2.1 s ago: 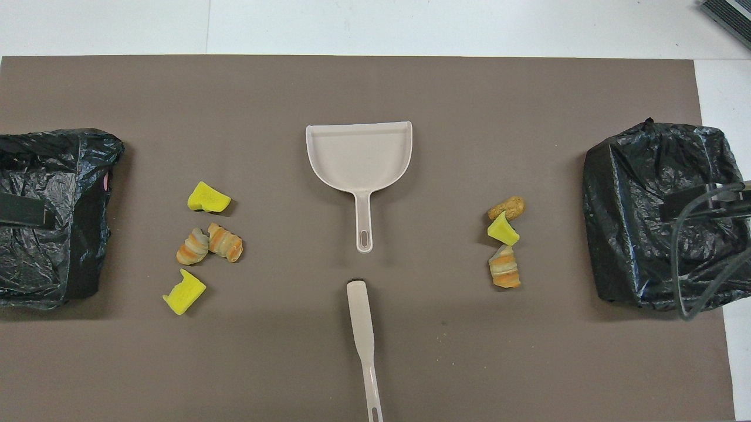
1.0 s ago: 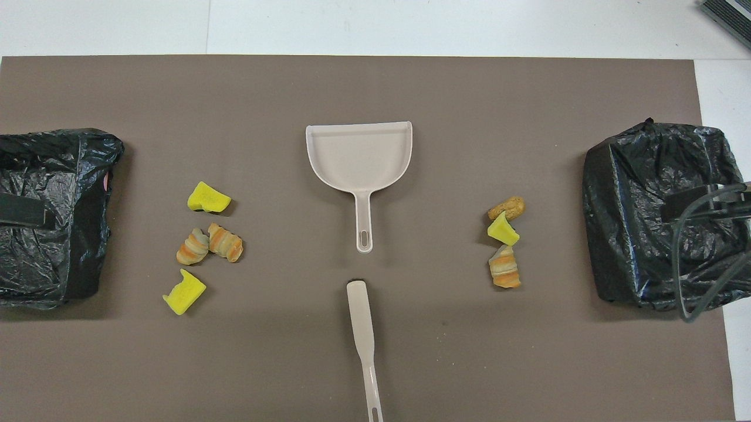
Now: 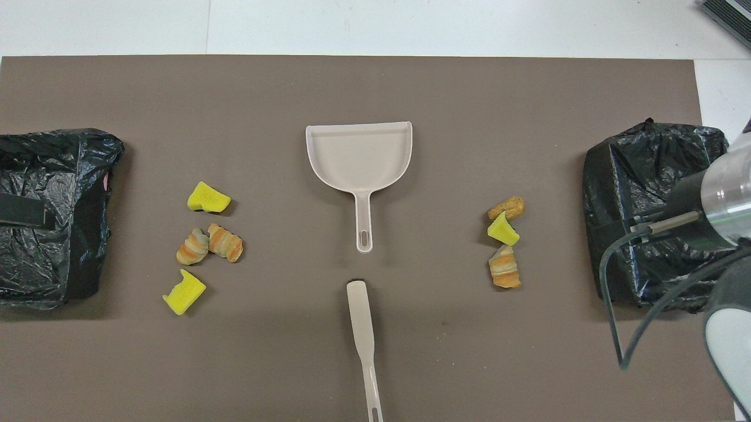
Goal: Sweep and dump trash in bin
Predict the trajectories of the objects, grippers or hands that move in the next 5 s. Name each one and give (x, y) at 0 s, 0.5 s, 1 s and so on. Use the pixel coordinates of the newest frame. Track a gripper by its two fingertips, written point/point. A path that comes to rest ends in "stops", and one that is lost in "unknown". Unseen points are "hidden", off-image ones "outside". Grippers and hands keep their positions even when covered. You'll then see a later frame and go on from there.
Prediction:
beige dustpan: (360, 171) (360, 171) (360, 171) (360, 171) (360, 171) (360, 171) (360, 169) (360, 162) (395, 160) (432, 158) (455, 190)
robot's left gripper: (45, 221)/outside (45, 221)/outside (45, 221)/outside (45, 221)/outside (47, 221)/outside (62, 229)/outside (74, 236)/(5, 242) (122, 250)/(57, 249) (227, 310)/(169, 302) (346, 336)/(294, 332) (384, 354)/(339, 354)
robot's right gripper: (667, 220)/(601, 238) (627, 218)/(568, 238) (532, 195)/(481, 214) (447, 189)/(398, 200) (391, 195)/(345, 201) (387, 213)/(345, 218) (381, 226)/(365, 228) (381, 219)/(366, 221) (433, 197)/(419, 203) (499, 195)/(488, 207) (532, 201)/(527, 216)

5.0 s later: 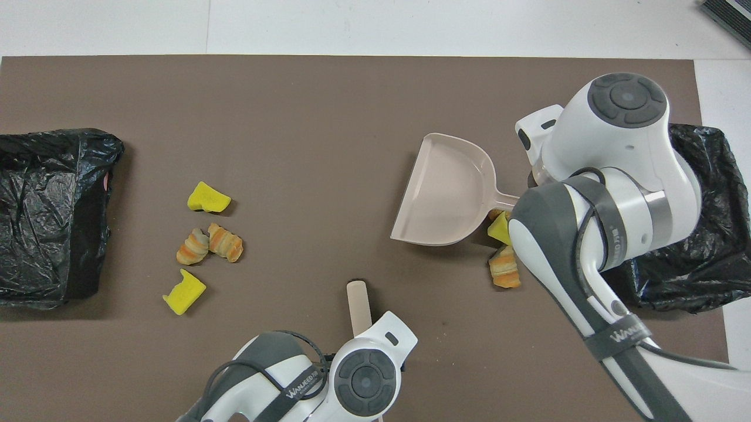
beige dustpan: (456, 193) (462, 220) (463, 222) (463, 223) (451, 224) (418, 234) (403, 243) (396, 247) (384, 248) (373, 249) (373, 249)
beige hand brush: (365, 349) (365, 349) (365, 349) (361, 347) (325, 325) (230, 271) (159, 264) (169, 269) (235, 276) (301, 280) (306, 278)
yellow sponge wedge: (209, 198) (209, 198) (209, 198) (209, 198) (209, 198) (209, 198) (209, 198) (210, 197) (237, 190) (269, 182) (269, 182)
notched yellow sponge piece: (184, 293) (184, 293) (184, 293) (184, 293) (184, 293) hidden (184, 293) (195, 286) (239, 277) (285, 270) hidden
striped croissant piece: (192, 246) (192, 246) (192, 246) (192, 246) (192, 246) hidden (192, 246) (205, 242) (261, 241) (325, 245) (347, 249)
striped croissant piece: (225, 243) (225, 243) (225, 243) (225, 243) (225, 243) hidden (225, 243) (235, 239) (284, 247) (343, 264) (365, 279)
robot's left gripper: (385, 357)/(340, 358) (389, 379)/(344, 380) (381, 376)/(351, 377) (371, 375)/(358, 375) (337, 353)/(324, 354) (244, 289)/(231, 292) (157, 281)/(143, 285) (174, 297)/(161, 299) (254, 287)/(242, 288) (311, 307)/(299, 305) (317, 285)/(305, 286)
robot's right gripper: (533, 201)/(529, 216) (536, 211)/(535, 227) (536, 213)/(536, 229) (536, 214)/(536, 229) (523, 213)/(523, 229) (486, 217)/(487, 233) (465, 223)/(467, 238) (462, 227)/(464, 242) (445, 235)/(445, 250) (438, 238)/(438, 253) (438, 238)/(438, 253)

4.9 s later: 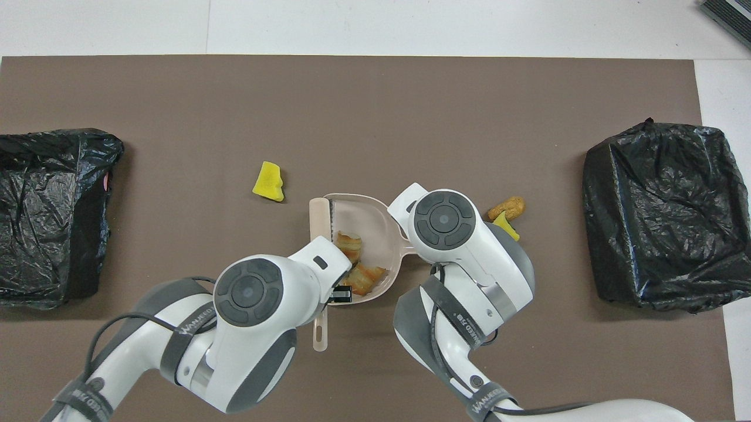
beige hand brush: (320, 273) (249, 298) (296, 349) (328, 331) (278, 275) (221, 208) (232, 208) (264, 237) (303, 277) (328, 283) (329, 281)
yellow sponge wedge: (269, 182) (269, 182) (269, 182) (269, 182) (269, 182) (269, 182) (270, 182) (296, 209) (331, 239) (352, 242) (353, 240)
notched yellow sponge piece: hidden (315, 282) (315, 282) (351, 272) (329, 263) (329, 263) (329, 263) (329, 263) (344, 275) (357, 275) (358, 273)
striped croissant piece: (347, 249) (347, 249) (347, 249) (354, 242) (355, 239) (356, 239) (356, 239) (356, 239) (365, 239) (378, 235) (381, 234)
striped croissant piece: (365, 279) (365, 279) (365, 279) (375, 274) (375, 274) (375, 274) (375, 274) (375, 274) (381, 272) (385, 268) (386, 267)
robot's left gripper: (329, 294)/(317, 295) (261, 316)/(247, 319) (305, 373)/(292, 375) (338, 351)/(325, 352) (282, 296)/(269, 295) (225, 229)/(212, 228) (235, 229)/(224, 227) (263, 256)/(252, 253) (313, 304)/(301, 303) (339, 303)/(327, 303) (338, 301)/(326, 301)

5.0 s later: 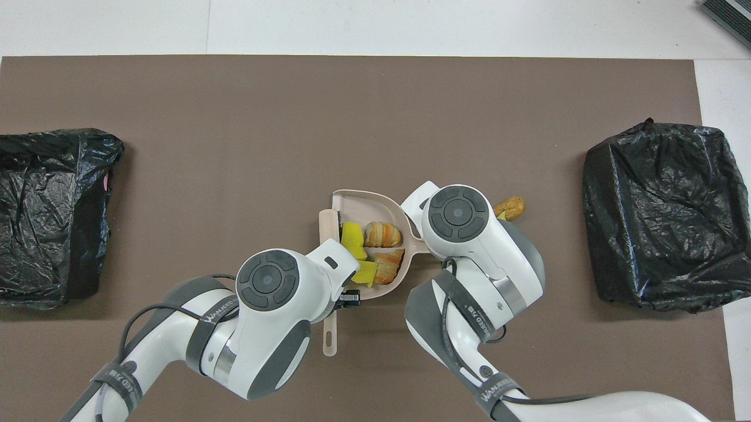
beige dustpan: (383, 244) (384, 243) (399, 232) (468, 207) (562, 182) (664, 189) (727, 202) (739, 210) (739, 205) (717, 196) (665, 164)
beige hand brush: (330, 281) (315, 279) (273, 269) (328, 304) (359, 324) stops
yellow sponge wedge: (353, 240) (352, 238) (367, 226) (432, 201) (523, 173) (624, 180) (683, 193) (666, 206) (640, 212) stops
notched yellow sponge piece: (358, 273) (357, 271) (373, 259) (439, 238) (526, 213) (626, 219) (679, 234) (668, 244) (664, 247) (667, 252) (668, 253)
striped croissant piece: (381, 234) (384, 232) (400, 221) (466, 196) (557, 173) (660, 181) (722, 191) (701, 194) (665, 191) hidden (662, 197)
striped croissant piece: (386, 267) (388, 264) (405, 252) (474, 231) (565, 211) (666, 220) (725, 230) (704, 236) (677, 239) hidden (671, 237)
robot's left gripper: (338, 301)/(326, 301) (324, 299)/(311, 300) (284, 289)/(270, 291) (340, 338)/(326, 340) (369, 343)/(356, 345) (374, 349)/(362, 351) (372, 345)/(360, 347) (366, 304)/(322, 313) (296, 269)/(247, 279) (220, 250)/(170, 258) (147, 244)/(93, 247)
robot's right gripper: (448, 238)/(448, 253) (451, 237)/(450, 252) (468, 222)/(468, 236) (537, 196)/(539, 212) (650, 176)/(650, 193) outside outside outside outside outside outside

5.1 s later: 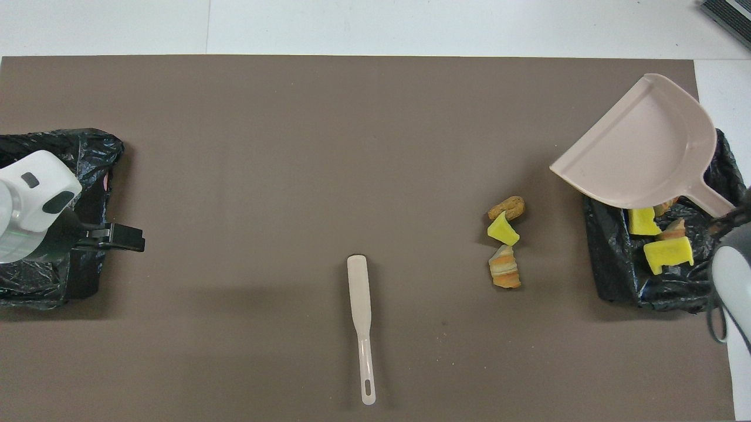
beige dustpan: (651, 155) (571, 151) (469, 163) (415, 165) (379, 161) (369, 160) stops
robot's left gripper: (138, 244)/(84, 247) (92, 250)/(28, 253) (87, 258)/(19, 260) (94, 264)/(24, 262) (88, 230)/(19, 233) (86, 222)/(19, 226) stops
robot's right gripper: (735, 209)/(719, 222) (609, 221)/(592, 226) (502, 227)/(486, 231) (438, 227)/(423, 229) (390, 218)/(375, 219) (381, 213)/(367, 214) (387, 211)/(350, 211) (400, 229)/(352, 231) (394, 301)/(346, 302) (398, 360)/(352, 365) (393, 365)/(357, 368)

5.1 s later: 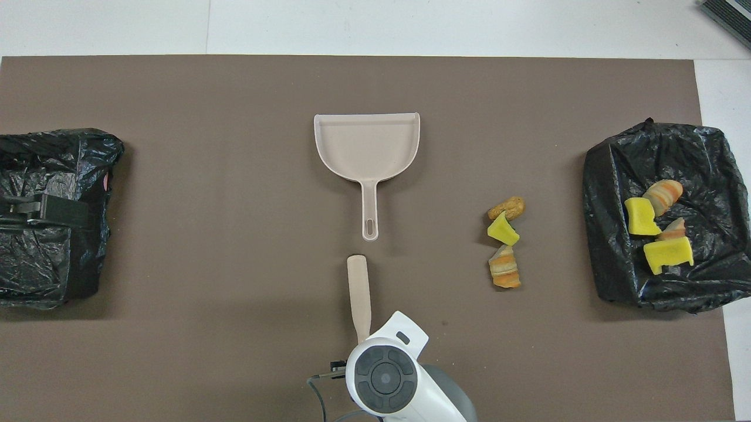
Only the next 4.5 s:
beige dustpan: (367, 163) (367, 163) (367, 163) (367, 163) (367, 163) (367, 163) (367, 163) (367, 163) (376, 161) (366, 147)
beige hand brush: (363, 327) (360, 326) (373, 327) (402, 324) (467, 306) (526, 276) (548, 265) (547, 263) (541, 263) (540, 264)
robot's left gripper: (86, 222)/(18, 226) (86, 222)/(18, 226) (87, 222)/(19, 226) (101, 199)/(34, 201) (230, 193)/(171, 185) (330, 207)/(279, 200) (382, 213)/(336, 209) (394, 226)/(351, 221) (385, 223)/(361, 220) (365, 206)/(349, 203)
robot's right gripper: (389, 361)/(355, 365) (371, 361)/(351, 364) (371, 365)/(357, 367) (411, 368)/(396, 368) (466, 348)/(452, 345) (521, 307)/(507, 303) (554, 298)/(541, 297) stops

